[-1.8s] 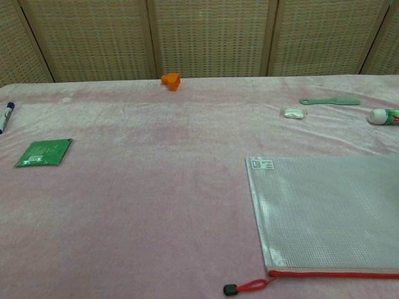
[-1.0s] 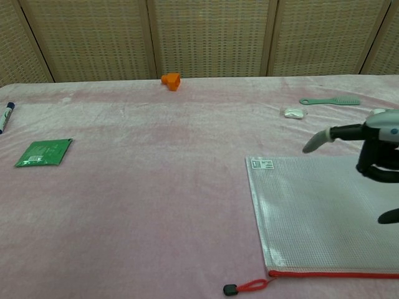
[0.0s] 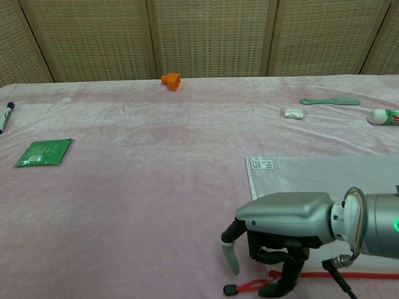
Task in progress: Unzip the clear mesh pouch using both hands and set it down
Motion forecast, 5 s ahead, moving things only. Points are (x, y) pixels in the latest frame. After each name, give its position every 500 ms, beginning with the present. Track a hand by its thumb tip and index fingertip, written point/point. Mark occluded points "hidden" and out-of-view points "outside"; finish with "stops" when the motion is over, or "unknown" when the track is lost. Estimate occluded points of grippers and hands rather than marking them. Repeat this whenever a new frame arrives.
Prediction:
clear mesh pouch with red zipper: (342, 214) (342, 214) (342, 214) (342, 214) (342, 214) (334, 206) (316, 197) (265, 189) (247, 186) stops
left robot hand: outside outside outside outside outside outside outside outside outside (59, 143)/(88, 60) (129, 154)/(162, 87)
right robot hand: (259, 293)/(237, 273) (251, 295)/(234, 280) (243, 296)/(233, 287) (240, 289)/(237, 288) (238, 279)/(235, 280) (227, 202)/(223, 201) (208, 123)/(202, 121) (161, 56)/(157, 54) (147, 52)/(146, 51) (165, 58)/(163, 55) (171, 53)/(169, 50)

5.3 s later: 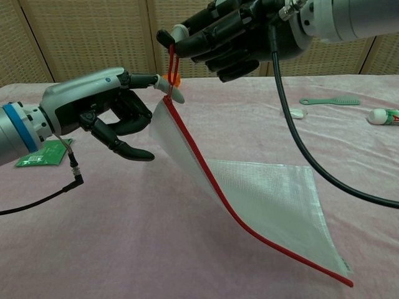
clear mesh pouch with red zipper: (247, 186) (253, 192) (246, 201) (232, 203) (223, 195) (223, 192) (231, 191) (236, 180) (235, 159) (218, 124) (198, 96)
left robot hand: (153, 157)/(183, 102) (185, 133)/(200, 110) (173, 120)/(179, 120) (165, 106)/(169, 111) (162, 97)/(166, 103) (164, 94)/(170, 98) (173, 82)/(177, 86) (180, 67)/(185, 70) (179, 40)/(185, 42) (157, 13)/(163, 14) (124, 1)/(130, 1)
right robot hand: (175, 49)/(173, 47) (184, 48)/(182, 45) (198, 47)/(196, 42) (213, 45)/(209, 40) (220, 60)/(214, 56) (211, 65)/(204, 70) (204, 77)/(198, 83) (206, 93)/(199, 101) (214, 105)/(209, 114) (233, 115)/(228, 123) (261, 120)/(257, 127)

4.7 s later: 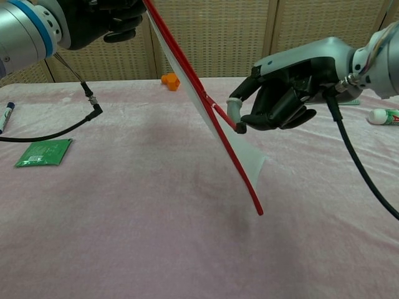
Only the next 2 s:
clear mesh pouch with red zipper: (209, 109) (190, 87) (177, 76) (174, 120) (169, 160)
left robot hand: (145, 2)/(151, 3) (110, 0)/(115, 0) (94, 0)/(100, 0) (77, 1)/(90, 0) (34, 5)/(48, 0)
right robot hand: (241, 119)/(237, 126) (274, 121)/(270, 127) (295, 128)/(290, 132) (319, 144)/(291, 108) (364, 143)/(317, 75)

